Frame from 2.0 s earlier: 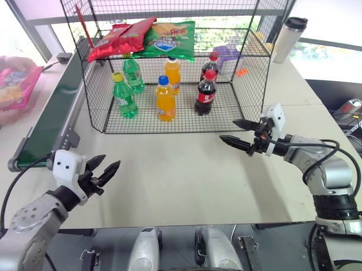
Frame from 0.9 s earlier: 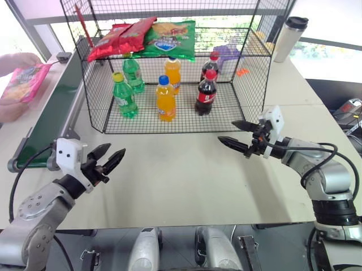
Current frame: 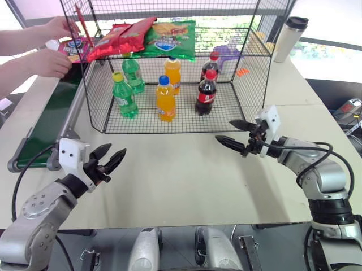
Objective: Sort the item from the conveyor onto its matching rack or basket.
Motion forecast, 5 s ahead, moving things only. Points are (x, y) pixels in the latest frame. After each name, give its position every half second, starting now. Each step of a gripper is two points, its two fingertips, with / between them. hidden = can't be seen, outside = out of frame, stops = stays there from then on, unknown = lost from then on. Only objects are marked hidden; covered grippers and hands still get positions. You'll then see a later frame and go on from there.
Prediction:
pink chip bag: (74, 51) (72, 70) (61, 88) (43, 113) (29, 142) (31, 146) (33, 142) (28, 150) (28, 149) (30, 146) (29, 145)
left gripper: (112, 143)/(126, 148) (111, 145)/(126, 150) (52, 130)/(68, 128) (0, 178)/(3, 189) (5, 168)/(19, 182) (6, 160)/(19, 175) (22, 167)/(24, 171) (11, 175)/(14, 180) (5, 162)/(12, 174) (18, 159)/(21, 167) (23, 161)/(24, 165)
right gripper: (229, 122)/(215, 137) (230, 122)/(215, 137) (210, 94)/(196, 111) (161, 106)/(156, 133) (158, 123)/(157, 151) (162, 123)/(159, 150) (164, 120)/(158, 146) (165, 120)/(159, 145) (165, 120)/(158, 145) (167, 121)/(160, 145) (174, 117)/(166, 140)

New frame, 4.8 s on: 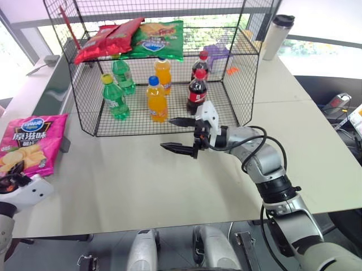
pink chip bag: (30, 146) (27, 143) (24, 140) (77, 106) (102, 83) (116, 72) (125, 74) (126, 84) (127, 93) (190, 56) (267, 7)
left gripper: (23, 161)/(24, 165) outside outside (88, 79)/(91, 86) (89, 70)/(93, 77) (98, 64)/(102, 69) (104, 69)/(108, 73) (106, 75)/(110, 79) (108, 81)/(112, 85) (105, 81)/(110, 86) (103, 80)/(109, 82)
right gripper: (169, 121)/(160, 145) (182, 112)/(174, 133) (196, 104)/(188, 121) (182, 114)/(171, 134) (165, 120)/(153, 145) (161, 106)/(144, 130) (158, 95)/(143, 112) (154, 95)/(144, 106) (150, 96)/(145, 99) (209, 57)/(204, 59) (281, 7)/(275, 7)

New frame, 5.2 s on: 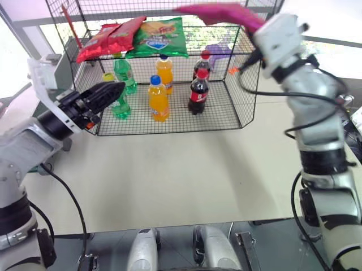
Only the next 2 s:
pink chip bag: (228, 18) (229, 19) (221, 34) (213, 34) (208, 32)
left gripper: (118, 82)/(126, 84) (117, 94)/(125, 96) (124, 99)/(134, 101) (126, 100)/(136, 102) (127, 100)/(137, 103)
right gripper: (248, 20)/(244, 27) (228, 15)/(233, 27) (215, 29)/(205, 49) (209, 28)/(194, 49) (207, 25)/(189, 45)

